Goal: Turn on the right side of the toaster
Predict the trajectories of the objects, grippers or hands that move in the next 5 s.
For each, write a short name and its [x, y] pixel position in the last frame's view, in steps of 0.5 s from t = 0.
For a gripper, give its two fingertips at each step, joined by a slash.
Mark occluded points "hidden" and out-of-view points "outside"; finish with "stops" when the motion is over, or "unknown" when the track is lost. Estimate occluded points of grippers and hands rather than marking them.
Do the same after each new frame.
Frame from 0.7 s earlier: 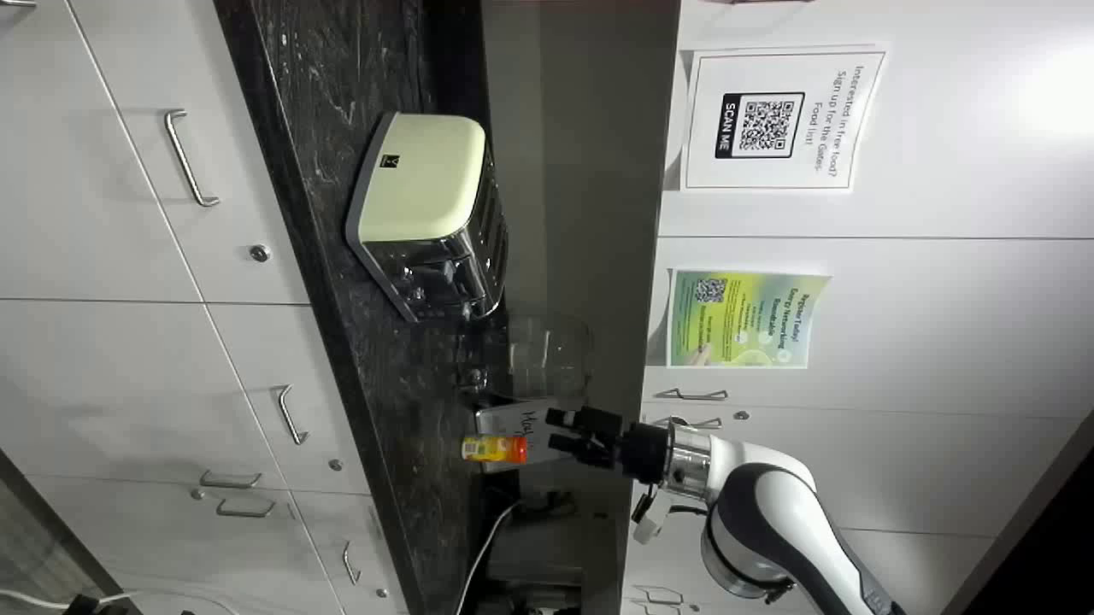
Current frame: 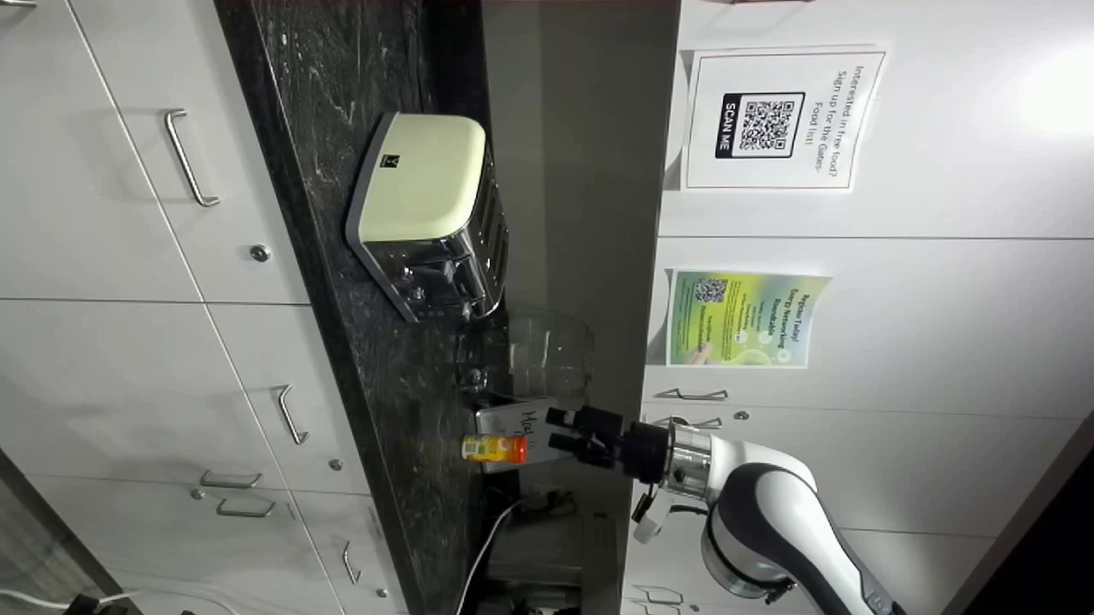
black toaster lever: [468, 309] [468, 309] [468, 309] [468, 309] [468, 309] [468, 309] [468, 309] [467, 309] [460, 309] [451, 309] [441, 309]
gripper: [552, 437]/[549, 415] [551, 406]/[545, 385] [527, 366]/[512, 343] [505, 343]/[497, 330] [496, 333]/[495, 332] [487, 331]/[487, 331] [476, 324]/[475, 323] [472, 315]/[471, 315] [467, 314]/[467, 314] [455, 313]/[455, 313] [444, 313]/[443, 313]

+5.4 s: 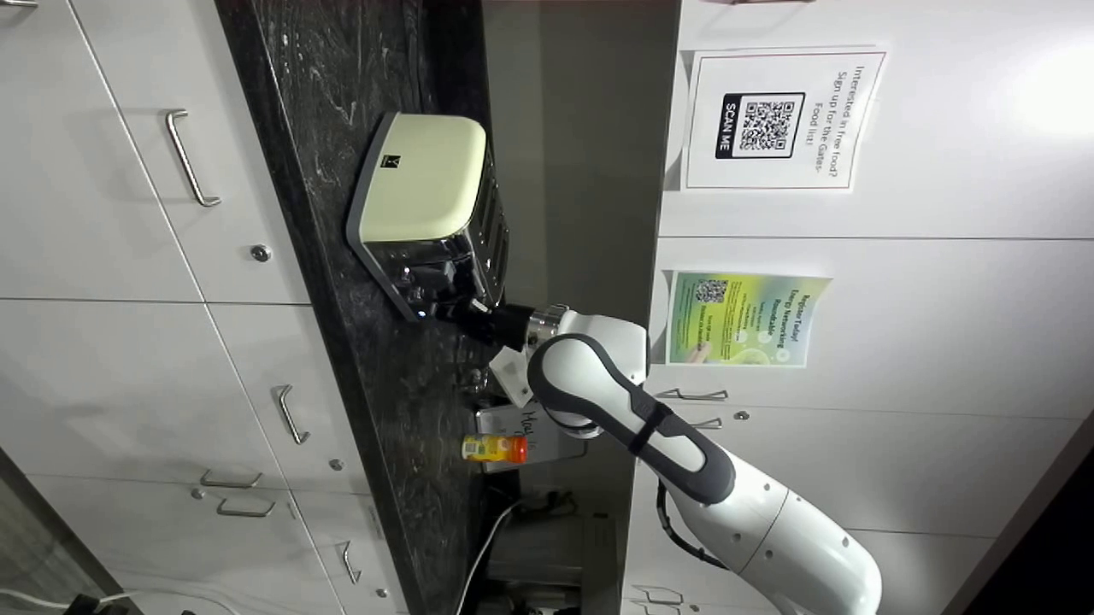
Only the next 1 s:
gripper: [440, 313]/[439, 313] [443, 313]/[443, 313] [473, 327]/[473, 327]

